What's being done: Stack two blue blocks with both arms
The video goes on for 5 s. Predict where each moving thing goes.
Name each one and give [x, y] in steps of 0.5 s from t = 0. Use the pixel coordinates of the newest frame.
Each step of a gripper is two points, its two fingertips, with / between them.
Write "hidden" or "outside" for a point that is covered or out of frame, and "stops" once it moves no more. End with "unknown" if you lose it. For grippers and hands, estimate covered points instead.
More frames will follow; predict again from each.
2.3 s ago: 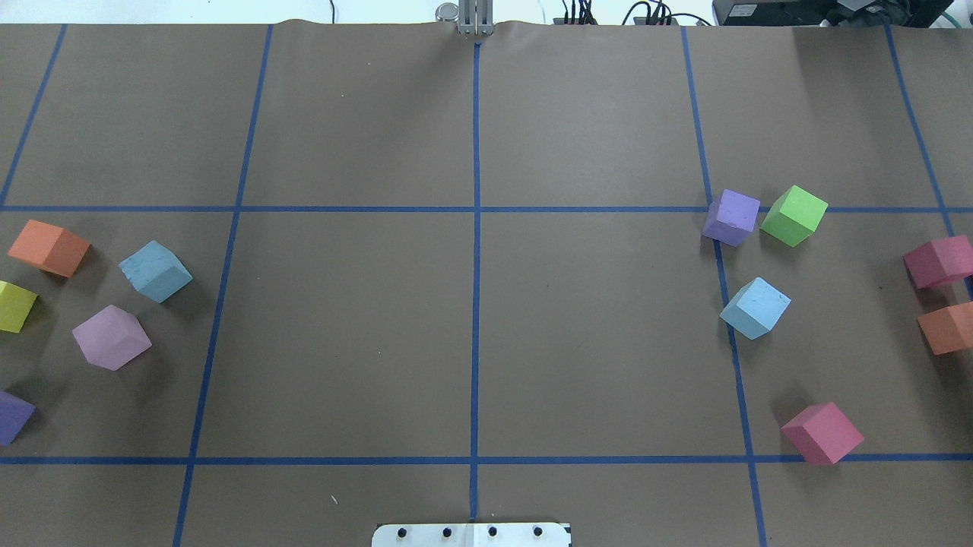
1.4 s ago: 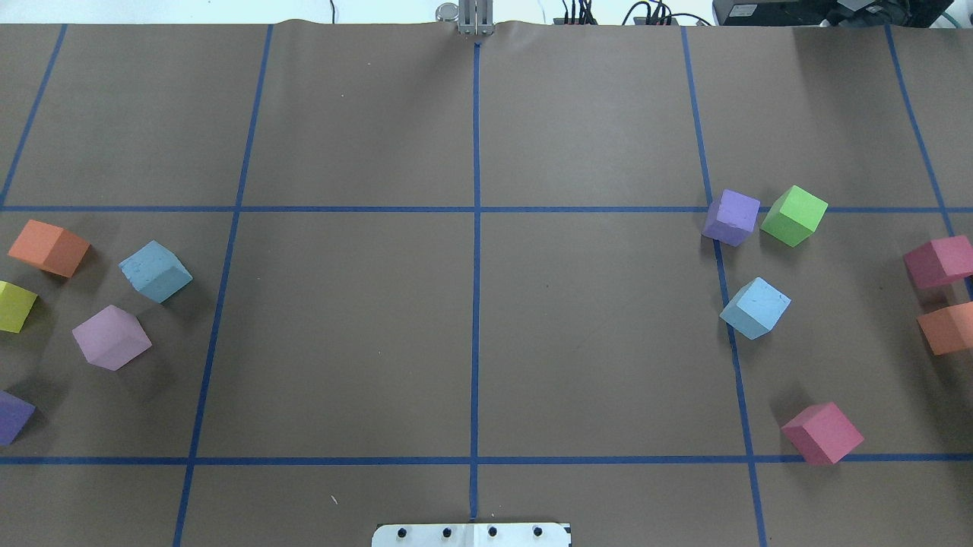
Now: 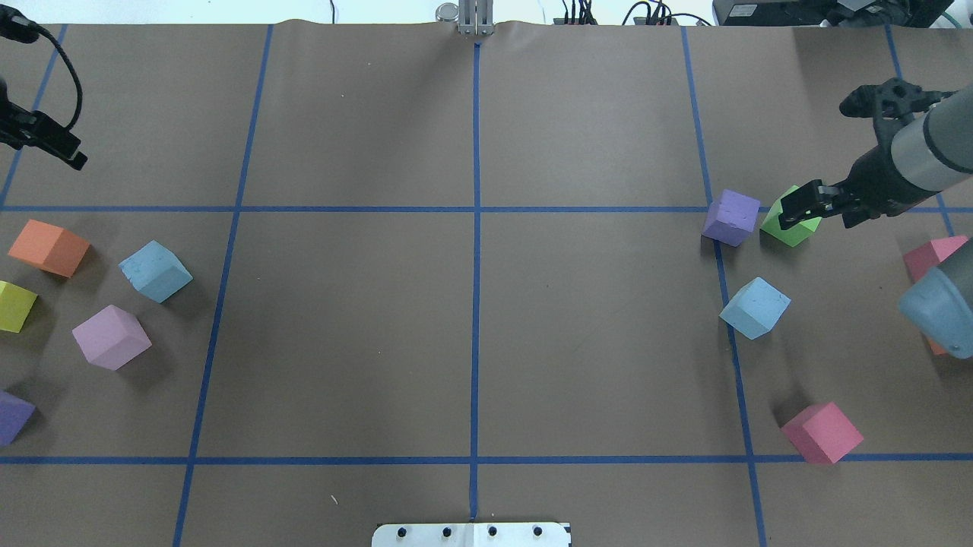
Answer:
robot's left gripper: [35, 145]/[91, 165] [52, 149]/[108, 169] [52, 151]/[108, 171] [53, 150]/[109, 170] [52, 151]/[108, 170] [53, 151]/[109, 170] [53, 151]/[109, 170] stops
robot's right gripper: [772, 230]/[831, 229] [704, 281]/[758, 269] [700, 295]/[747, 269] [711, 294]/[749, 258] [733, 284]/[769, 246] [741, 287]/[778, 251] [738, 298]/[776, 263] [739, 308]/[777, 274] [738, 317]/[776, 283] [736, 321]/[774, 287] [736, 327]/[773, 294]

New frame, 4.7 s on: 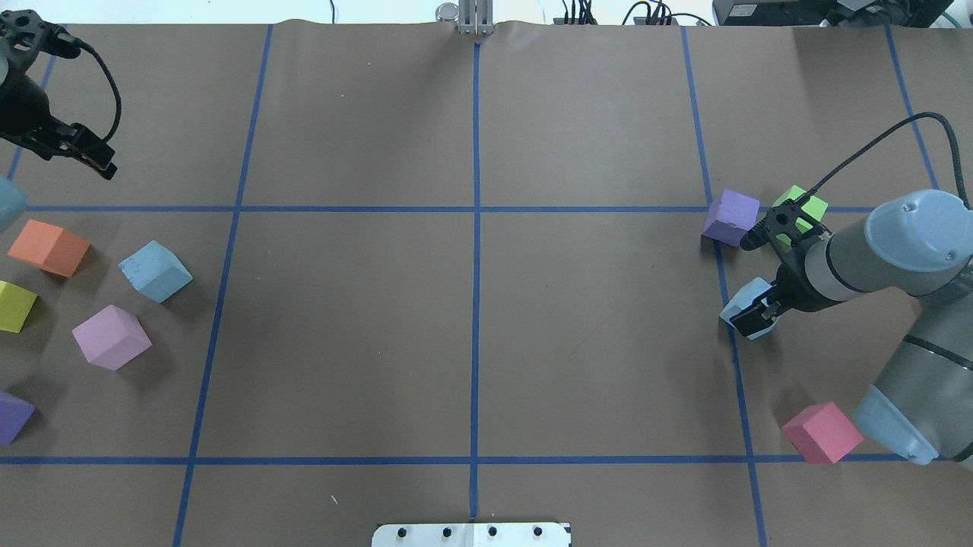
light blue block: [756, 308] [754, 310] [752, 312] [750, 311] [745, 299] [720, 275] [676, 269] [642, 273] [618, 279] [599, 282] [580, 280]
robot's left gripper: [53, 155]/[110, 173] [58, 159]/[114, 177] [67, 166]/[123, 184] [81, 176]/[136, 194] [100, 195]/[151, 215] [115, 200]/[163, 225] [135, 210]/[180, 239] [130, 237]/[174, 264] [141, 252]/[184, 278] [137, 257]/[180, 281] [134, 259]/[177, 283]
robot's right gripper: [736, 322]/[774, 289] [734, 328]/[771, 295] [734, 329]/[765, 300] [735, 326]/[759, 304] [735, 311]/[759, 291] [703, 286]/[733, 269] [637, 272]/[674, 262] [596, 275]/[636, 269] [585, 281]/[624, 276] [582, 283]/[622, 278] [557, 278]/[597, 276]

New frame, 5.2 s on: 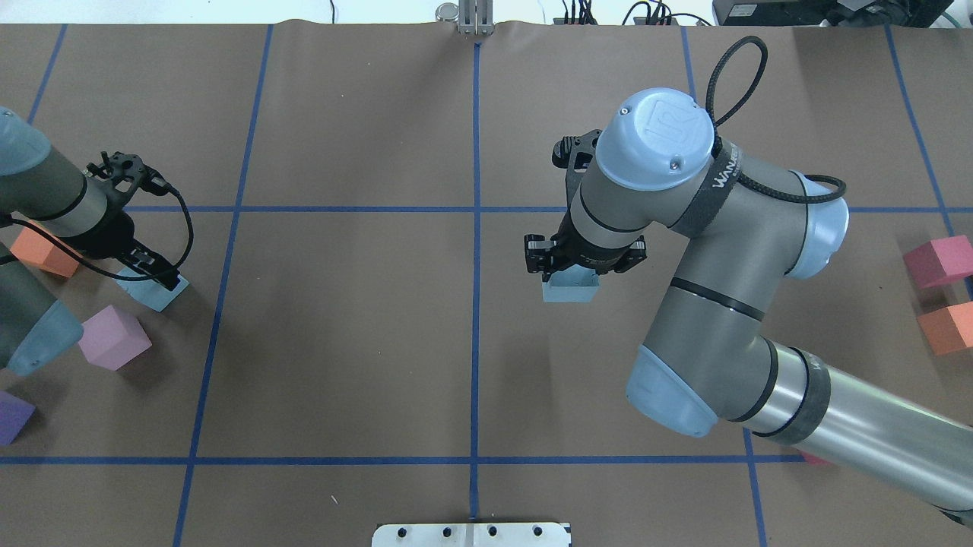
light blue block: [570, 278] [548, 288] [520, 306] [507, 318] [488, 317] [474, 315] stops
light blue block: [152, 281] [158, 280] [174, 269] [192, 235] [211, 221] [222, 217] [227, 213] [240, 206] [289, 209] [367, 227] [418, 251]
robot's left gripper: [135, 261]/[175, 283] [145, 263]/[172, 277] [163, 252]/[189, 263] [178, 216]/[208, 225] [201, 206]/[234, 209] [207, 203]/[241, 205] [211, 201]/[245, 202] [224, 194]/[259, 193] [276, 202]/[312, 197] [349, 219]/[385, 213] [402, 242]/[437, 237]
robot's right gripper: [548, 277]/[588, 276] [529, 285]/[569, 287] [500, 304]/[539, 305] [490, 320]/[527, 319] [470, 319]/[507, 319] [456, 314]/[492, 315] [449, 313]/[495, 314] [449, 304]/[509, 306] [517, 260]/[579, 262] [622, 215]/[682, 212] [664, 204]/[723, 199]

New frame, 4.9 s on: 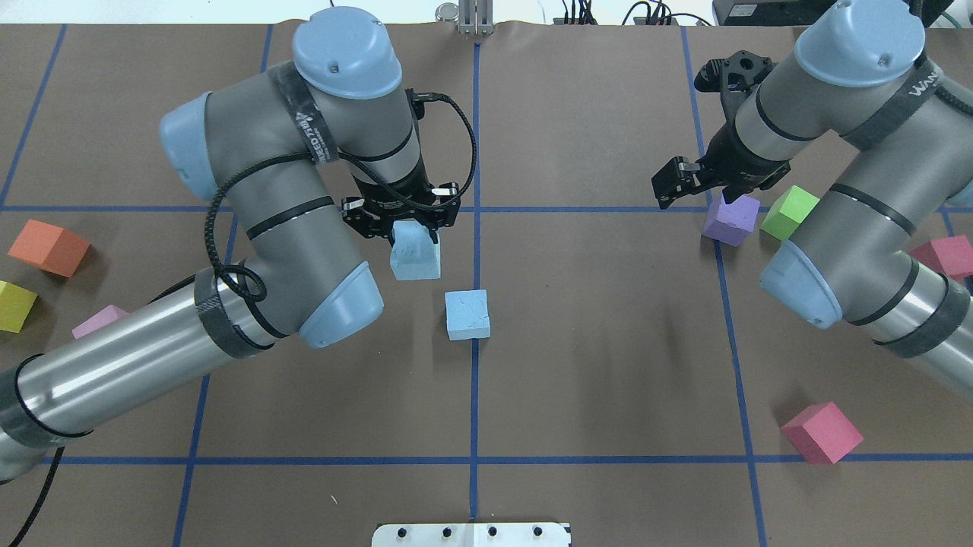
light blue block: [415, 249] [439, 263] [449, 274] [456, 285] [462, 295] stops
robot's left gripper: [396, 241]/[430, 237] [423, 255]/[457, 250] [435, 278]/[470, 273] [440, 285]/[475, 281] [440, 284]/[477, 279] [427, 274]/[489, 267] [385, 235]/[449, 229] [270, 168]/[334, 169] [90, 92]/[153, 104] outside outside
robot's right gripper: [663, 204]/[722, 199] [666, 205]/[726, 199] [667, 205]/[726, 200] [667, 206]/[726, 200] [667, 206]/[726, 201] [666, 206]/[725, 200] [667, 205]/[725, 196] [704, 182]/[764, 173] [788, 131]/[852, 127] [904, 134]/[969, 131] outside

